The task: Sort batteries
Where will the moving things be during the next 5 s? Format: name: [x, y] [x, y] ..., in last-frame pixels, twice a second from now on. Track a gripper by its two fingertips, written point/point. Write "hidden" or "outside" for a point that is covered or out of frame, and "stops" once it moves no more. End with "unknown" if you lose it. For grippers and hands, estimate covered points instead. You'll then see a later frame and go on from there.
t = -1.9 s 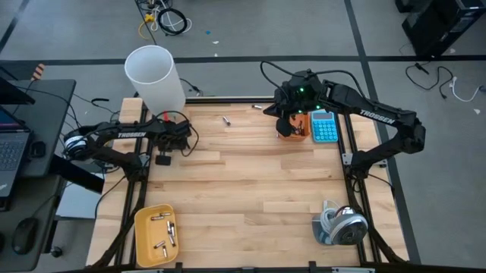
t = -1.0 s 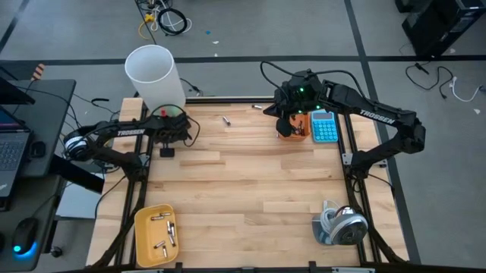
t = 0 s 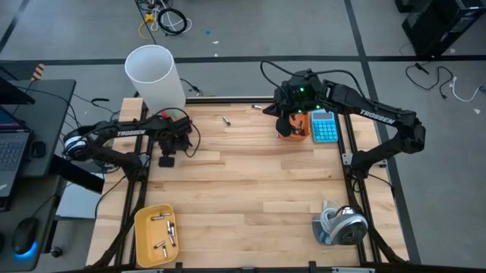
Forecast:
robot's left gripper: [173, 152]/[173, 152] [174, 140]/[174, 141] [170, 142]/[169, 149] [168, 143]/[167, 150] [168, 148]/[168, 149] [170, 149]/[170, 150] [187, 165]/[187, 166] [169, 209]/[169, 210] [163, 231]/[163, 232] [159, 229]/[159, 231] [158, 220]/[158, 227]
robot's right gripper: [263, 114]/[263, 114] [262, 114]/[262, 114] [261, 119]/[261, 119] [261, 119]/[261, 119] [261, 119]/[261, 119] [261, 119]/[261, 119] [261, 119]/[261, 119] [259, 119]/[259, 119] [257, 119]/[257, 119] [256, 124]/[256, 124] [255, 124]/[255, 124]

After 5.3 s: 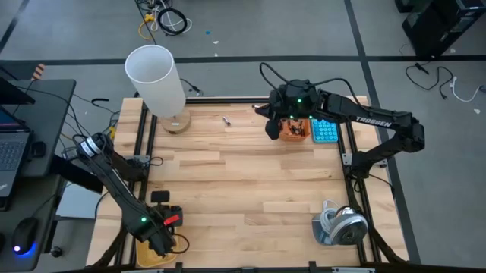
robot's left gripper: [167, 215]/[167, 221] [191, 175]/[192, 182] [182, 150]/[186, 156] [182, 149]/[186, 155] [182, 150]/[185, 155] [183, 152]/[187, 157] stops
robot's right gripper: [255, 113]/[255, 113] [232, 120]/[232, 120] [223, 113]/[223, 113] [225, 115]/[225, 115] [225, 116]/[225, 116] [224, 118]/[224, 118] [221, 121]/[221, 121] [223, 119]/[224, 119] [229, 114]/[232, 111] [226, 121]/[231, 115] [226, 124]/[229, 116]

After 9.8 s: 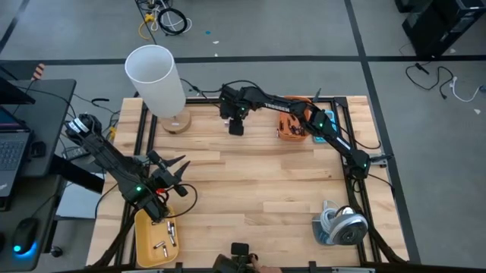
robot's left gripper: [186, 156]/[190, 161] [186, 155]/[190, 161] [186, 155]/[190, 160] [186, 155]/[190, 161] [186, 155]/[190, 161] [186, 155]/[190, 161] [186, 156]/[190, 161] [186, 156]/[191, 161] [187, 156]/[191, 162] [189, 161]/[193, 165] [211, 178]/[211, 178]
robot's right gripper: [232, 125]/[233, 119] [232, 128]/[233, 121] [233, 126]/[233, 121] [234, 129]/[233, 125] [234, 128]/[233, 125] [227, 120]/[227, 118] [229, 116]/[229, 116] [231, 117]/[231, 117] [231, 130]/[231, 130] [228, 130]/[228, 130] [232, 124]/[232, 124]

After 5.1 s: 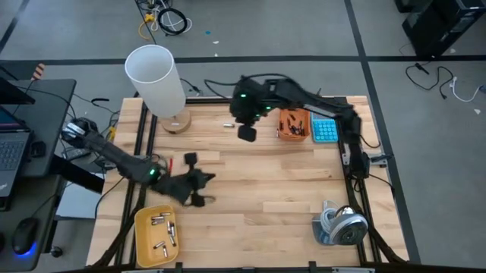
robot's left gripper: [215, 174]/[215, 174] [225, 131]/[225, 131] [227, 128]/[227, 128] [228, 126]/[228, 126] [229, 124]/[229, 124] [233, 136]/[233, 136] [232, 116]/[232, 116] [232, 116]/[232, 116] [235, 120]/[235, 120] [235, 111]/[235, 111] [230, 115]/[230, 115]
robot's right gripper: [236, 123]/[236, 123] [254, 125]/[254, 124] [258, 124]/[258, 124] [256, 122]/[256, 122] [253, 123]/[253, 123] [248, 128]/[248, 128] [248, 119]/[248, 119] stops

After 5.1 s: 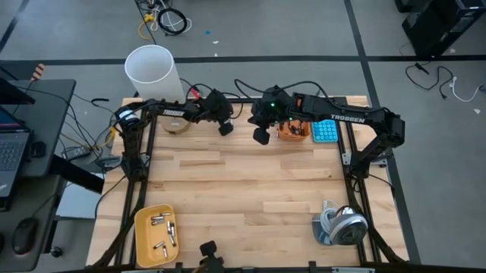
white table lamp: [157, 87] [157, 87] [157, 87] [157, 87] [155, 88] [148, 89] [146, 89] [152, 88] [157, 87] stops
robot's left gripper: [230, 115]/[230, 115] [229, 123]/[229, 123] [235, 119]/[235, 119] [239, 116]/[239, 116] [214, 103]/[214, 103] [203, 105]/[203, 105] [199, 106]/[199, 106] [210, 107]/[210, 107] [208, 106]/[208, 106] [193, 121]/[193, 121] [192, 128]/[192, 128]
robot's right gripper: [248, 123]/[248, 123] [248, 123]/[248, 123] [248, 123]/[248, 123] [256, 133]/[256, 133] [266, 128]/[266, 128] [273, 129]/[273, 129] [279, 129]/[279, 129] stops

